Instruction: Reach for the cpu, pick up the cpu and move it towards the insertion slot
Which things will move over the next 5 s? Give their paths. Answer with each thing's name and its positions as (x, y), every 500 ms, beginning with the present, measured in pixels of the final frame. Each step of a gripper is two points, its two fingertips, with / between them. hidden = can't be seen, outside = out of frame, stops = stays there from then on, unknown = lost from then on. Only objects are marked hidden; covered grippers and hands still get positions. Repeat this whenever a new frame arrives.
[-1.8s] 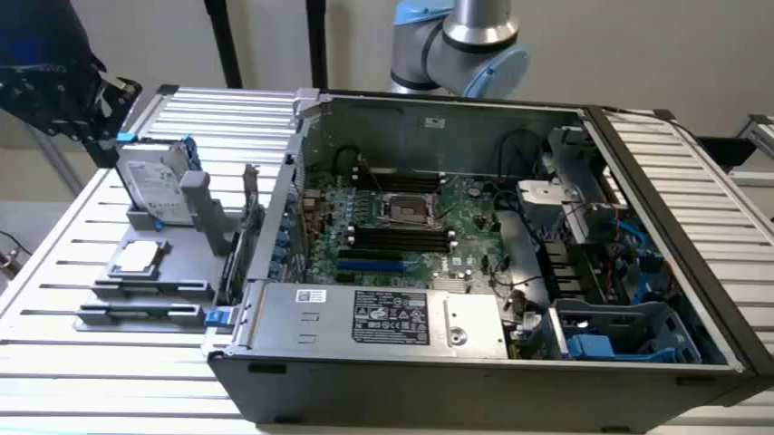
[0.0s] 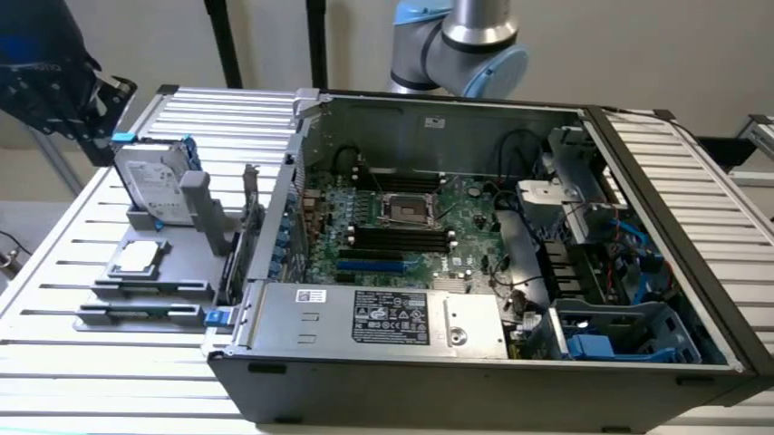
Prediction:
gripper: (109, 163)/(108, 163) (97, 160)/(97, 160) (86, 160)/(86, 160) (83, 160)/(82, 160) (80, 161)/(79, 161) (93, 165)/(68, 164) (105, 171)/(62, 170) (115, 176)/(57, 174) (118, 183)/(60, 182) (125, 191)/(68, 189) (132, 198)/(76, 197)

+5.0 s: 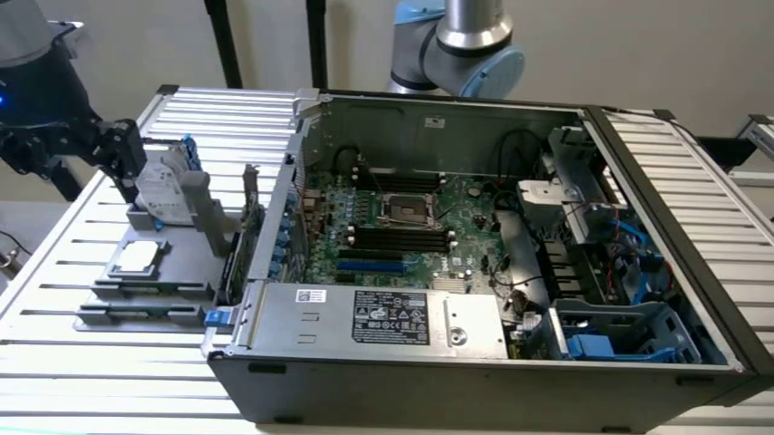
gripper: (132, 198)/(76, 197) (137, 206)/(81, 205) (142, 213)/(86, 212) (145, 218)/(91, 217) (148, 223)/(94, 222) (151, 227)/(98, 226) (153, 231)/(102, 230) (154, 235)/(104, 233) (153, 239)/(103, 237) (153, 243)/(104, 242) (155, 247)/(107, 246)

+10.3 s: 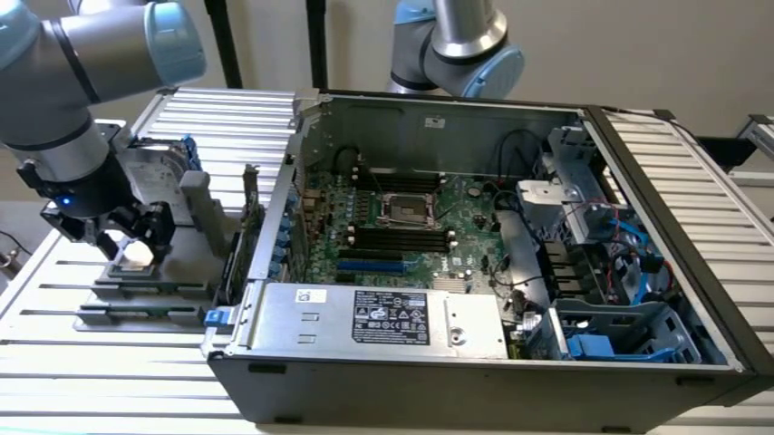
silver square CPU: (137, 256) (137, 256) (137, 255) (133, 250) (126, 241) (119, 232) (112, 220) (110, 207) (111, 194) (119, 179) (129, 164)
gripper: (161, 256)/(114, 255) (160, 256)/(114, 255) (156, 257)/(120, 256) (154, 254)/(119, 253) (148, 244)/(111, 244) (141, 234)/(103, 234) (135, 224)/(95, 223) (132, 212)/(91, 211) (136, 198)/(93, 198) (144, 184)/(100, 184) (157, 170)/(111, 169)

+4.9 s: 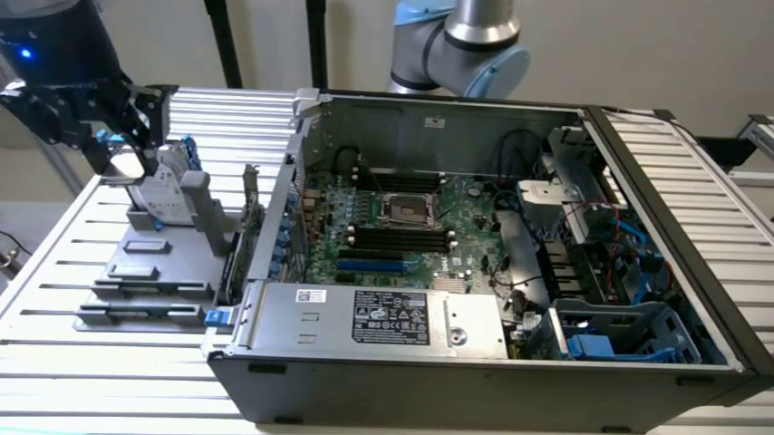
silver square CPU: (127, 167) (139, 152) (152, 138) (169, 128) (189, 122) (211, 118) (234, 117) (257, 116) (281, 116) (305, 116) (329, 115)
gripper: (154, 173)/(109, 172) (169, 158)/(122, 156) (185, 144)/(137, 142) (204, 134)/(156, 132) (225, 128)/(177, 125) (248, 123)/(199, 121) (271, 122)/(223, 119) (294, 123)/(247, 120) (317, 124)/(271, 121) (340, 124)/(295, 122) (363, 123)/(318, 121)

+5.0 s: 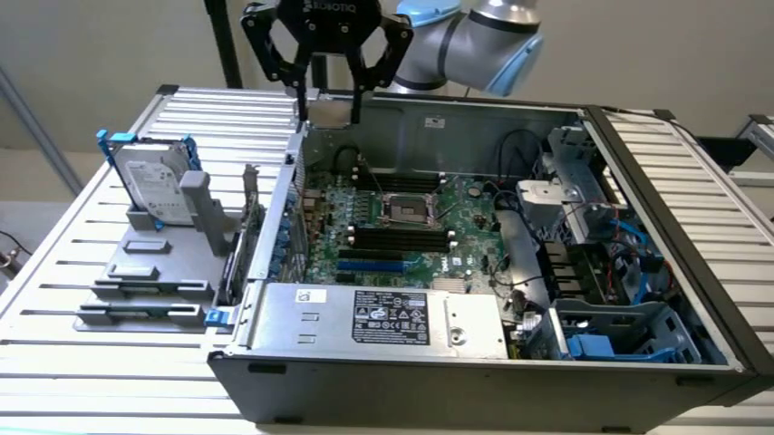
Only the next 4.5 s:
silver square CPU: (329, 115) (349, 113) (366, 112) (380, 114) (395, 115) (409, 117) (413, 116) (417, 115) (421, 114) (424, 112)
gripper: (363, 123)/(318, 121) (383, 121)/(340, 118) (397, 118)/(356, 116) (409, 118)/(369, 116) (420, 121)/(382, 119) (431, 124)/(394, 121) (439, 124)/(403, 122) (444, 123)/(408, 121) (446, 121)/(410, 118) (448, 119)/(412, 115)

